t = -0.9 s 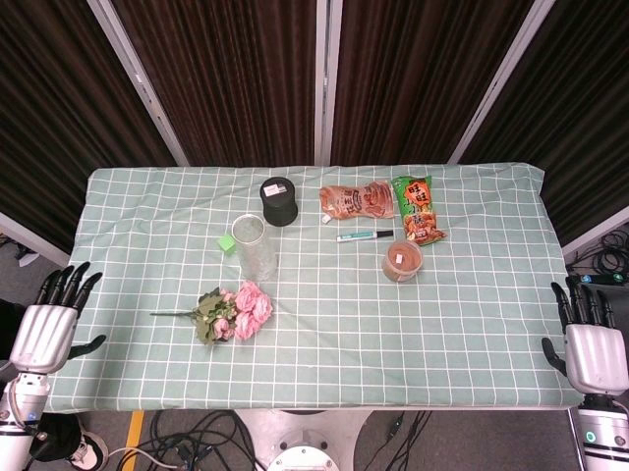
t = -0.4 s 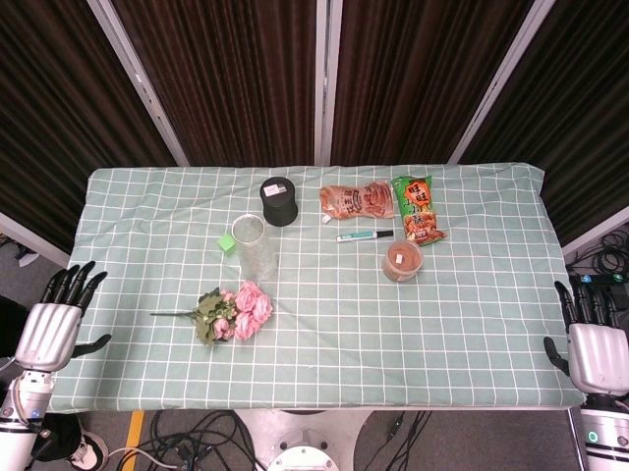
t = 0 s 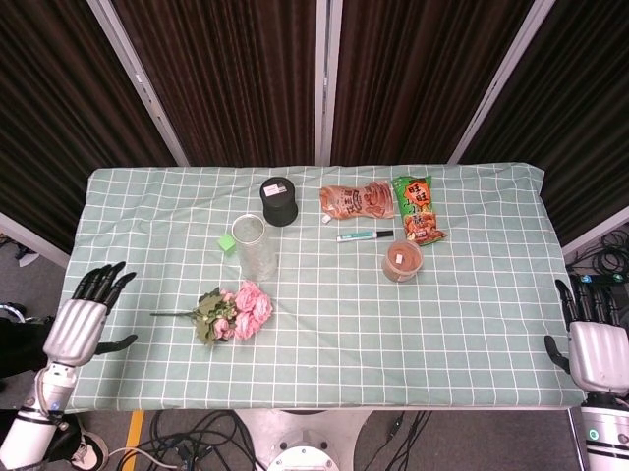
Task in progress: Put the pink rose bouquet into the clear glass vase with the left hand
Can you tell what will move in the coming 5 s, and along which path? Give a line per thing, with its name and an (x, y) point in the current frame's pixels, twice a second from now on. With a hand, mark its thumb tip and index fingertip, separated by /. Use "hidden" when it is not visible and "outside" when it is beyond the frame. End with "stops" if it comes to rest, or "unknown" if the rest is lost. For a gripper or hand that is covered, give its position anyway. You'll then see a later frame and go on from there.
pink rose bouquet: (229, 313) (229, 313) (229, 313) (229, 313) (229, 314) (224, 316) (213, 315) (182, 296) (122, 238) (105, 181) (108, 155)
left robot hand: (136, 337)/(135, 274) (210, 345)/(223, 286) (230, 345)/(245, 286) (244, 345)/(261, 287) (246, 344)/(266, 291) (241, 337)/(260, 295) (234, 329)/(246, 297) (202, 307)/(213, 276) (144, 250)/(144, 215) (125, 198)/(110, 157) (120, 161)/(89, 117)

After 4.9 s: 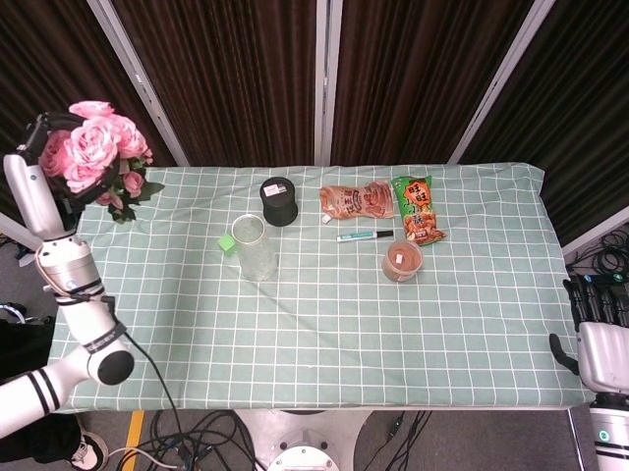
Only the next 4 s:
pink rose bouquet: (101, 157) (136, 147) (189, 150) (223, 162) (235, 186) (246, 198) (255, 199) stops
left robot hand: (115, 165)/(85, 121) (140, 144)/(106, 104) (194, 141)/(166, 103) (227, 150)/(205, 117) (240, 173)/(222, 145) (244, 191)/(222, 145) (215, 193)/(168, 128) (171, 249)/(142, 186) (120, 334)/(118, 274)
right robot hand: (552, 335)/(566, 281) (553, 336)/(566, 282) (555, 337)/(569, 283) (563, 339)/(576, 285) (566, 340)/(579, 287) (567, 341)/(581, 287) (566, 341)/(580, 287) (562, 338)/(575, 284) (544, 340)/(554, 287)

